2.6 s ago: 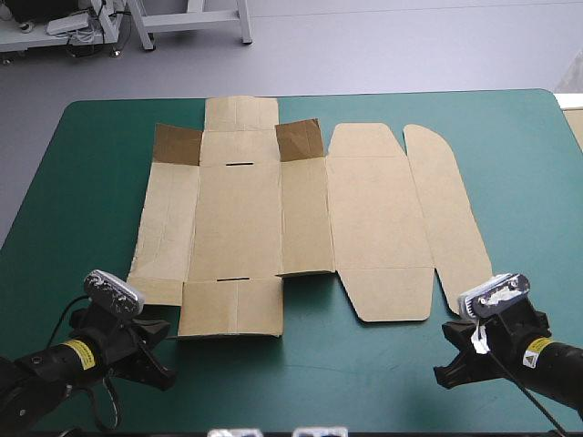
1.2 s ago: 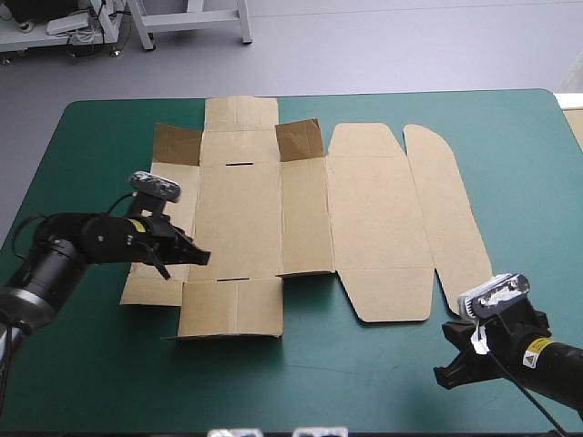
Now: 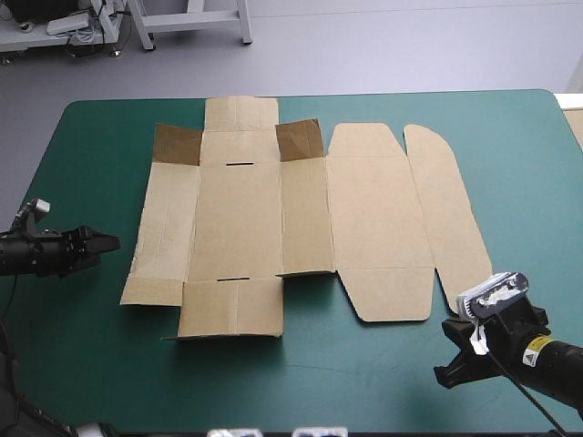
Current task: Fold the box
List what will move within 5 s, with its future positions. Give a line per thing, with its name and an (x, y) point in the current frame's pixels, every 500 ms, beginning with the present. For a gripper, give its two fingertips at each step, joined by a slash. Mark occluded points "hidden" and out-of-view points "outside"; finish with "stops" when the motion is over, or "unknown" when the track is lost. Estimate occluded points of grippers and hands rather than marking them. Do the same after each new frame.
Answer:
brown cardboard box: (305, 218) (306, 218) (309, 217) (314, 198) (320, 230) (328, 284) (323, 288) (318, 293) (315, 295) (315, 295) (311, 298)
left gripper: (118, 240)/(118, 246) (168, 241)/(162, 249) (168, 240)/(166, 244) (195, 179)/(192, 183) (222, 171)/(221, 175) (248, 190)/(250, 195) (252, 193)/(253, 199) (256, 197)/(256, 203) (259, 199)/(259, 206) stops
right gripper: (443, 327)/(445, 321) (443, 330)/(445, 325) (443, 330)/(445, 325) (443, 327)/(445, 322) (456, 291)/(459, 285) (474, 238)/(478, 231) (452, 180)/(456, 174) (429, 121)/(434, 117) (413, 108)/(419, 105) (407, 151)/(412, 149) (404, 178)/(409, 177)

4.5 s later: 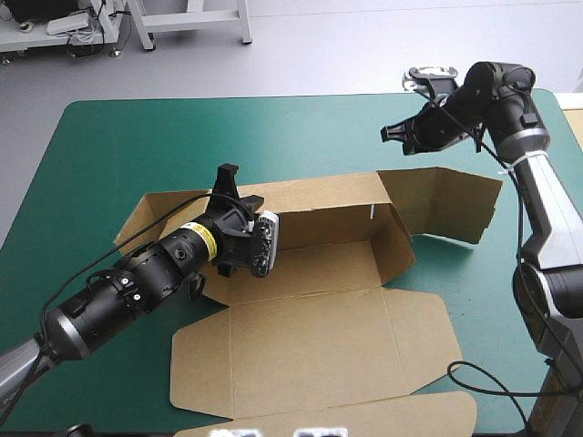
brown cardboard box: (315, 295) (312, 298) (302, 301) (300, 302) (295, 301) (293, 299) (293, 299) (305, 297) (316, 298) (318, 296) (324, 292)
left gripper: (262, 200)/(261, 207) (261, 201)/(261, 208) (261, 201)/(260, 208) (260, 203)/(259, 210) (255, 212)/(255, 218) (257, 206)/(257, 212) (256, 202)/(256, 208) (264, 206)/(264, 212) (275, 214)/(275, 220) (291, 210)/(292, 227) (312, 201)/(316, 238)
right gripper: (407, 149)/(412, 147) (404, 177)/(409, 175) (401, 202)/(405, 199) (400, 227)/(404, 222) (396, 240)/(399, 234) (386, 243)/(389, 238) (365, 254)/(368, 249) (358, 246)/(361, 242) (368, 229)/(375, 227) (377, 218)/(389, 216) (381, 208)/(392, 207)

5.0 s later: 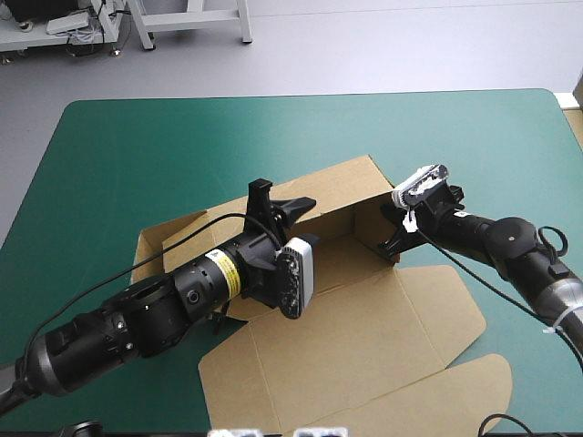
brown cardboard box: (324, 292) (328, 291) (328, 294) (333, 290) (335, 287) (333, 286) (331, 285) (332, 267) (338, 228) (361, 214) (356, 216)
left gripper: (315, 202)/(318, 239) (231, 177)/(256, 189) (98, 149)/(120, 158) (92, 170)/(103, 176) (90, 182)/(94, 186) (90, 183)/(95, 187) (91, 184)/(95, 188) (83, 186)/(87, 190) (64, 190)/(68, 193) (58, 183)/(62, 187) (136, 168)/(136, 172)
right gripper: (381, 208)/(392, 207) (384, 207)/(394, 205) (388, 212)/(398, 210) (396, 200)/(406, 198) (397, 196)/(408, 194) (389, 202)/(400, 200) (381, 208)/(392, 207) (391, 193)/(402, 192) (423, 153)/(434, 150) (461, 132)/(473, 129) (461, 134)/(473, 131)

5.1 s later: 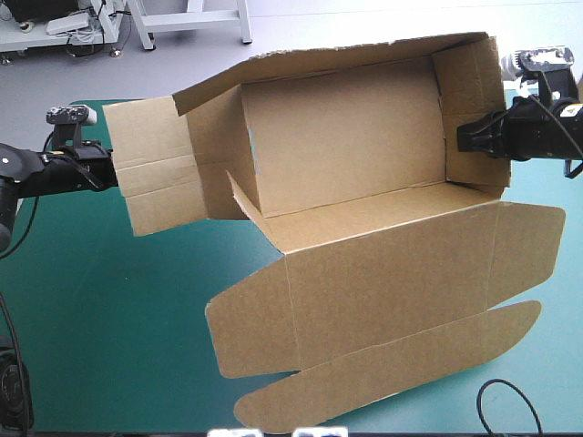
brown cardboard box: (353, 217) (364, 219) (375, 222) (377, 220) (368, 209) (348, 202) (329, 196) (321, 197) (324, 209) (327, 239) (330, 290)
left gripper: (153, 165)/(153, 169) (188, 159)/(188, 164) (224, 153)/(224, 158) (244, 158)/(244, 163) (248, 147)/(248, 153) (251, 142)/(251, 148) (243, 135)/(243, 140) (226, 133)/(230, 137) (220, 143)/(229, 146) (220, 168)/(229, 170) (236, 217)/(244, 219)
right gripper: (460, 135)/(472, 132) (463, 137)/(475, 135) (465, 140)/(477, 137) (458, 137)/(470, 135) (446, 130)/(458, 127) (425, 127)/(436, 124) (407, 123)/(418, 121) (396, 124)/(407, 122) (391, 136)/(402, 134) (391, 165)/(402, 163) (386, 215)/(396, 213)

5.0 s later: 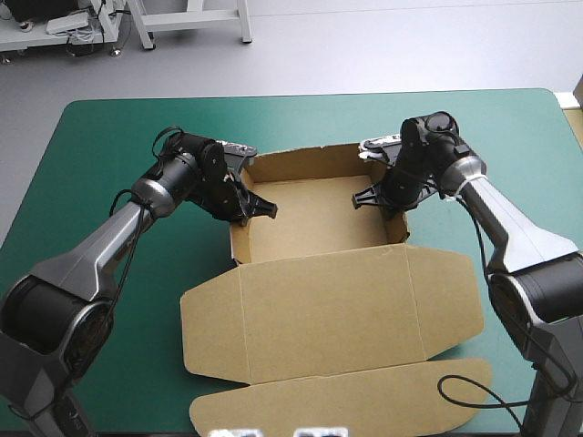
brown cardboard box: (330, 291) (327, 295) (319, 296) (312, 299) (312, 299) (316, 297) (391, 265) (459, 242) (489, 243) stops
left gripper: (237, 218)/(245, 221) (236, 225)/(245, 227) (216, 220)/(246, 230) (201, 181)/(233, 191) (143, 176)/(169, 183) (100, 297)/(114, 301) (101, 299)/(110, 303) stops
right gripper: (386, 217)/(395, 215) (385, 221)/(395, 219) (364, 216)/(400, 214) (359, 184)/(400, 177) (366, 164)/(403, 159) (366, 209)/(400, 201) (457, 179)/(477, 176) (542, 163)/(550, 164) (579, 176)/(581, 180) (581, 143)/(581, 146) (578, 79)/(580, 76)

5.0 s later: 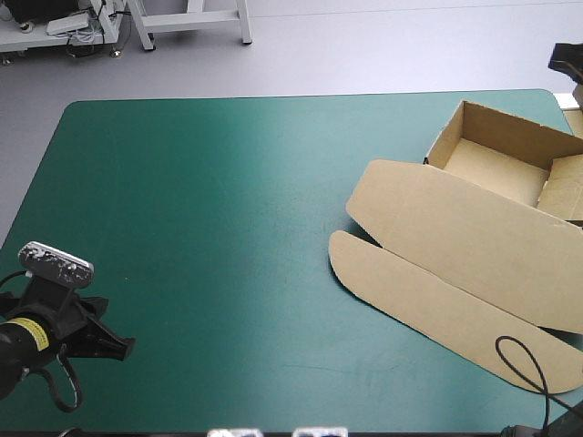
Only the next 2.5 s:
left gripper: (103, 300)/(108, 304) (114, 308)/(119, 311) (123, 316)/(127, 319) (131, 333)/(136, 337) (140, 351)/(145, 355) (141, 351)/(146, 354)
right gripper: (581, 76)/(581, 73) (492, 154)/(498, 149) (447, 242)/(455, 236) (463, 317)/(468, 311) (466, 340)/(471, 335) (467, 351)/(472, 345)

